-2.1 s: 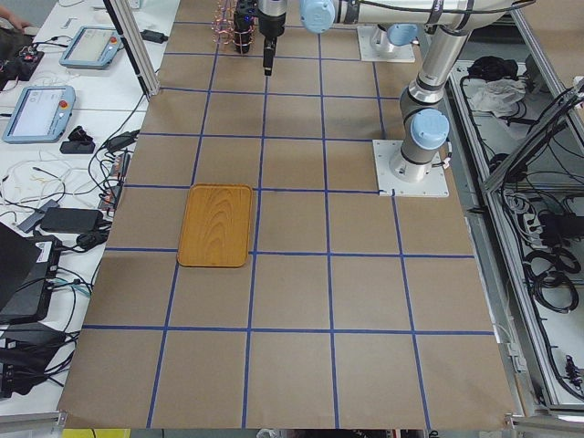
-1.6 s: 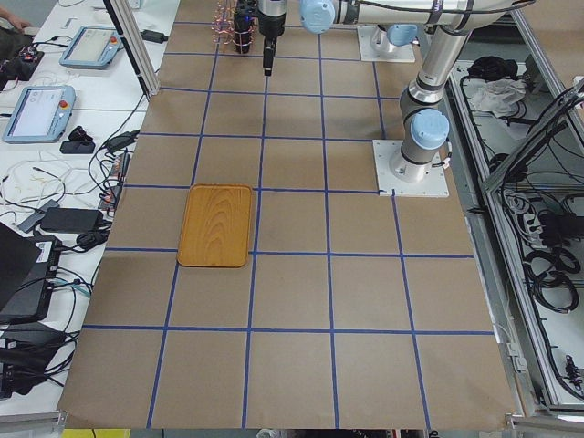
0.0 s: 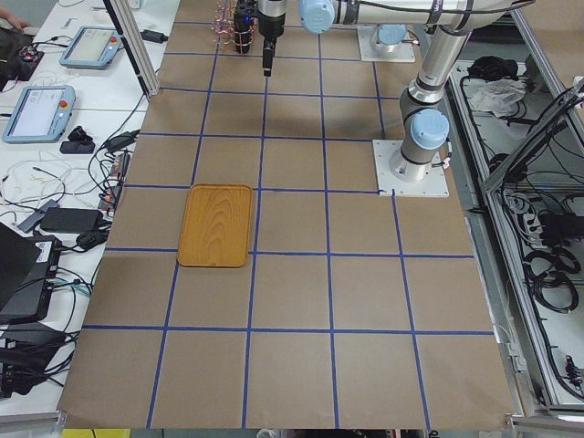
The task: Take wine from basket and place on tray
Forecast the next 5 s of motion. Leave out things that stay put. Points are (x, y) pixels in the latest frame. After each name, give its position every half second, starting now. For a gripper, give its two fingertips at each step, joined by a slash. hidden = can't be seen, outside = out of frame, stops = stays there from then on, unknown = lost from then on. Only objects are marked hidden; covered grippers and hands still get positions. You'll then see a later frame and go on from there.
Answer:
dark wine bottle: (244, 20) hidden hidden hidden hidden hidden hidden (274, 77) stops
black two-finger gripper: (267, 76)/(267, 68) (267, 76)/(267, 69) (267, 76)/(267, 69) (266, 78)/(267, 71) (264, 82)/(265, 75) (262, 92)/(263, 84) (260, 104)/(261, 95) (257, 116)/(258, 107) (257, 113)/(258, 104) (257, 109)/(258, 100) (257, 105)/(258, 97)

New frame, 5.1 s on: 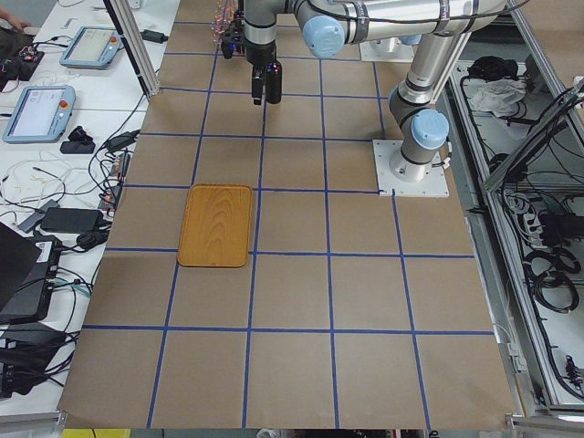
dark wine bottle: (273, 78) (273, 78) (273, 78) (273, 78) (273, 78) (273, 78) (273, 78) (271, 79) (259, 84) (244, 119) (228, 154)
black two-finger gripper: (257, 104)/(258, 96) (264, 83)/(265, 75) (270, 62)/(271, 55) (272, 57)/(272, 50) (272, 57)/(272, 50) (271, 56)/(271, 52) (271, 55)/(271, 52) (269, 55)/(269, 52) (257, 58)/(257, 55) (241, 94)/(241, 90) (224, 131)/(225, 126)

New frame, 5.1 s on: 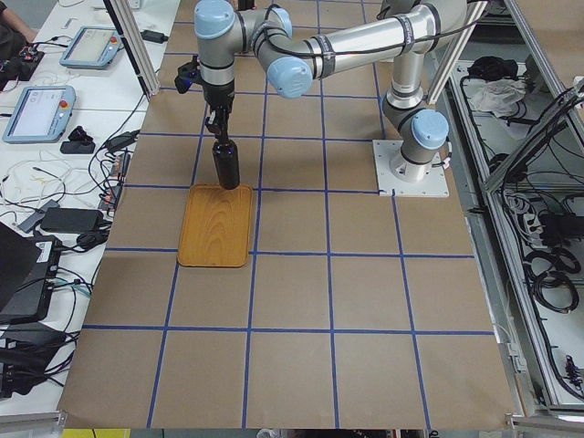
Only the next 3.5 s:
dark wine bottle: (225, 161) (219, 183) (213, 204) stops
black two-finger gripper: (221, 138)/(222, 133) (213, 162)/(213, 157) (204, 186)/(205, 181) (204, 189)/(205, 180) (201, 187)/(203, 176) (209, 166)/(211, 156) (229, 127)/(230, 117) (248, 87)/(249, 79)

